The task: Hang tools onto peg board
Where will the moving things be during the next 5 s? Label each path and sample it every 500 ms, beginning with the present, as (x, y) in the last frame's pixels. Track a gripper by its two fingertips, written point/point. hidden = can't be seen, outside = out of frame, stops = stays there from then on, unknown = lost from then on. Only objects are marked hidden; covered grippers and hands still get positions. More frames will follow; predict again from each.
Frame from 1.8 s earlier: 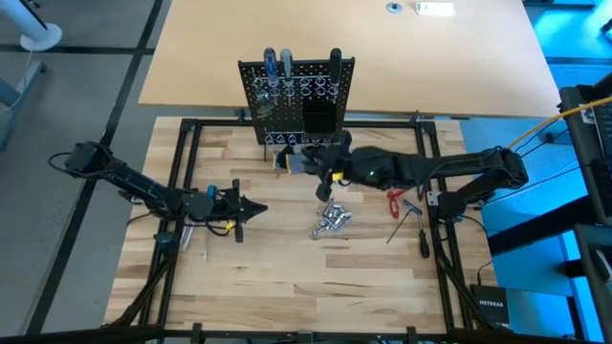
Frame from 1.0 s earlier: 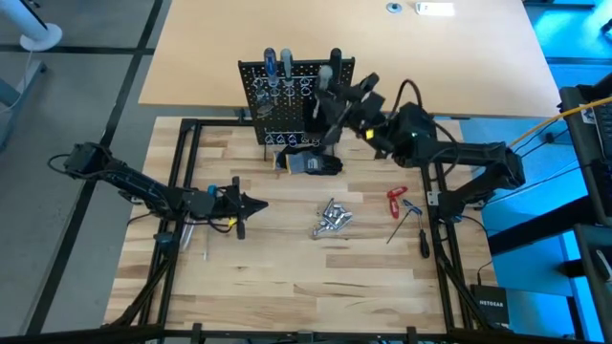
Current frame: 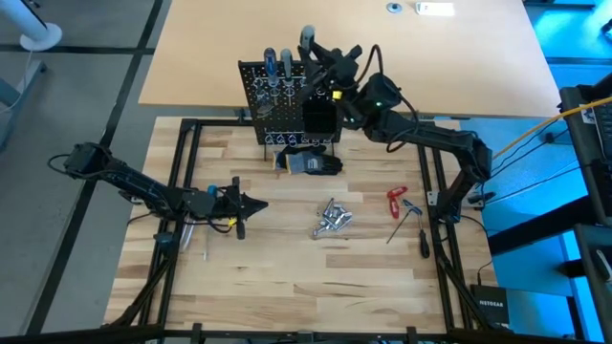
gray-handled screwdriver: (305, 54) (303, 60) (302, 64) (302, 67) (302, 71) stops
robot's right gripper: (300, 45)/(307, 40) (295, 52)/(302, 46) (296, 54)/(302, 50) (296, 61)/(302, 57) (294, 68)/(301, 64) (291, 71)/(302, 63) (294, 74)/(308, 63) (293, 79)/(306, 67) (295, 85)/(308, 72) (311, 166)/(317, 148) (309, 143)/(319, 130)

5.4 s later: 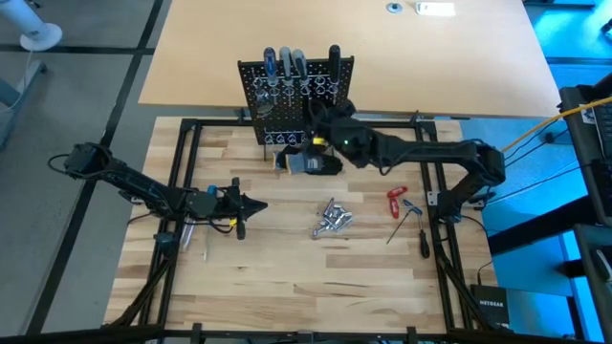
small metal socket: (316, 232) (314, 232) (310, 232) (305, 232) (299, 233) (290, 233) (281, 233) (270, 233) (260, 234) (250, 234) (238, 235)
robot's left gripper: (268, 205)/(268, 206) (268, 205)/(268, 205) (268, 205)/(268, 205) (268, 205)/(268, 205) (268, 205)/(268, 205) (268, 203)/(268, 203) (267, 199)/(270, 205) (251, 196)/(258, 205) (216, 208)/(226, 214) (205, 208)/(216, 213) (209, 204)/(220, 208)
robot's right gripper: (305, 116)/(316, 106) (303, 105)/(314, 96) (298, 108)/(309, 98) (303, 106)/(314, 96) (307, 145)/(315, 131) (317, 221)/(320, 207) (323, 223)/(326, 209) (325, 230)/(327, 216) stops

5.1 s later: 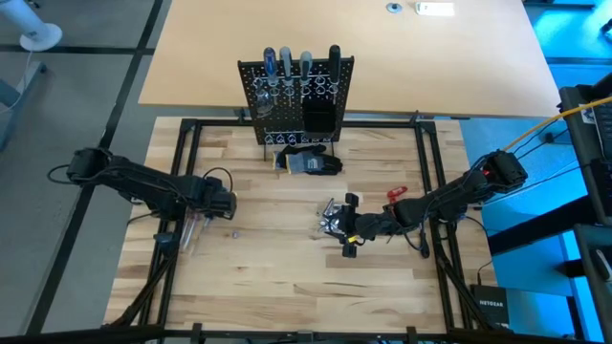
blue and black screwdriver: (208, 221) (208, 221) (210, 221) (211, 221) (211, 221) (214, 219) (223, 212) (244, 212) (271, 208) (284, 210) (293, 211)
small metal socket: (234, 235) (223, 236) (210, 237) (208, 240) (219, 242) (226, 243) stops
robot's left gripper: (210, 205)/(221, 208) (213, 204)/(223, 209) (219, 206)/(229, 210) (221, 205)/(228, 209) (219, 206)/(226, 210) (229, 203)/(234, 209) (238, 199)/(243, 206) (260, 199)/(263, 207) (288, 201)/(290, 212) (298, 206)/(298, 217) (298, 205)/(299, 216)
robot's right gripper: (325, 232)/(326, 218) (325, 232)/(326, 218) (325, 232)/(326, 218) (325, 232)/(326, 218) (325, 232)/(327, 218) (326, 232)/(327, 218) (326, 232)/(328, 218) (326, 230)/(328, 216) (309, 219)/(312, 203) (298, 224)/(299, 200) (289, 222)/(290, 199)

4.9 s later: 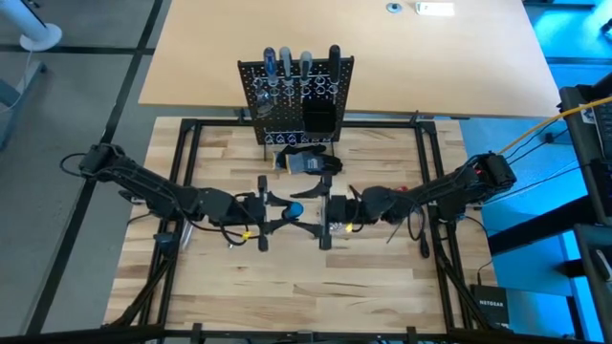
blue and black screwdriver: (293, 211) (293, 211) (292, 207) (303, 164) (322, 107) (331, 70) (330, 61) (328, 65) (324, 69) (321, 73) (319, 76)
robot's left gripper: (298, 205)/(299, 216) (298, 204)/(299, 216) (294, 195)/(296, 212) (264, 182)/(267, 198) stops
robot's right gripper: (289, 222)/(290, 197) (289, 216)/(289, 202) (288, 211)/(290, 197) (293, 171)/(298, 156) (323, 93)/(332, 78) (335, 50)/(347, 37) (332, 42)/(344, 31) (325, 46)/(336, 36) (317, 52)/(328, 42) (314, 58)/(324, 48) (311, 59)/(322, 49)

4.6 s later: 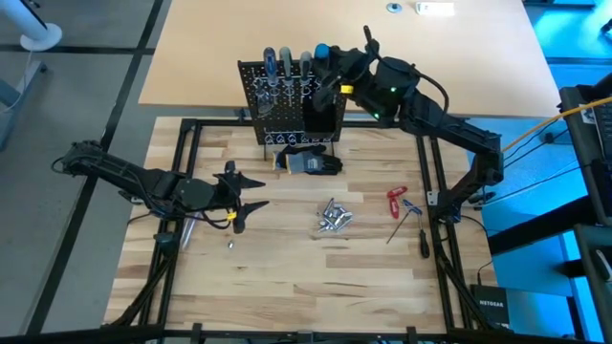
robot's left gripper: (266, 184)/(269, 200) (266, 184)/(269, 200) (266, 184)/(269, 200) (265, 185)/(269, 200) (265, 185)/(269, 201) (273, 190)/(276, 206) (260, 194)/(265, 207) (217, 195)/(229, 202) (201, 192)/(212, 200) (197, 201)/(207, 208) (201, 204)/(211, 210)
robot's right gripper: (312, 58)/(323, 48) (309, 59)/(320, 50) (308, 62)/(319, 52) (311, 71)/(327, 55) (333, 151)/(341, 129) (351, 193)/(357, 173) (341, 214)/(346, 198) (330, 231)/(333, 215) stops

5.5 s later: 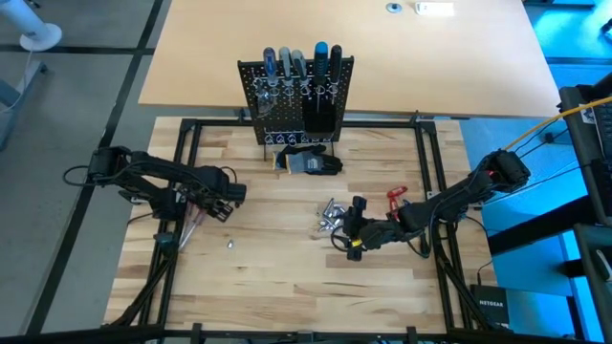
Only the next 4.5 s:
red-handled screwdriver: (197, 222) (199, 222) (201, 223) (219, 209) (243, 197) (269, 187) (280, 187) (284, 194) stops
robot's left gripper: (198, 203)/(208, 210) (203, 210)/(211, 216) (207, 209)/(213, 213) (224, 199)/(229, 204) (251, 190)/(254, 196) (275, 182)/(277, 190) (281, 179)/(282, 188) (288, 188)/(289, 197) stops
robot's right gripper: (332, 235)/(334, 219) (332, 235)/(334, 219) (332, 235)/(334, 219) (332, 235)/(334, 218) (331, 238)/(333, 222) (314, 221)/(318, 204) (304, 199)/(307, 182) (300, 207)/(301, 190) (300, 210)/(301, 193) (295, 214)/(295, 201)

